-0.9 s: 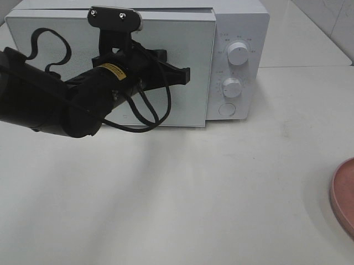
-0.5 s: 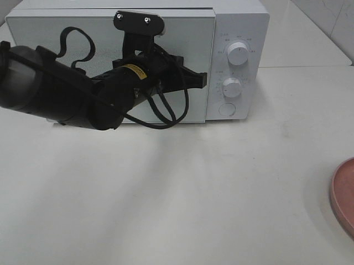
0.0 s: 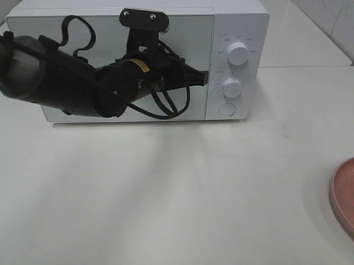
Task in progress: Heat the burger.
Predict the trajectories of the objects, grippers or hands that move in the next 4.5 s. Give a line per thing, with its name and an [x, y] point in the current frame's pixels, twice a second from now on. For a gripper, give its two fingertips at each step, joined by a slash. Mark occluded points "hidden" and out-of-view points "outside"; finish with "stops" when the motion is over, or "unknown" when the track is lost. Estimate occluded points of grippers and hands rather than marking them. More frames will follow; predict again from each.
black robot gripper: [207, 80]/[207, 75] [209, 87]/[210, 82] [145, 117]/[148, 111] [81, 146]/[86, 139] outside outside outside outside outside outside

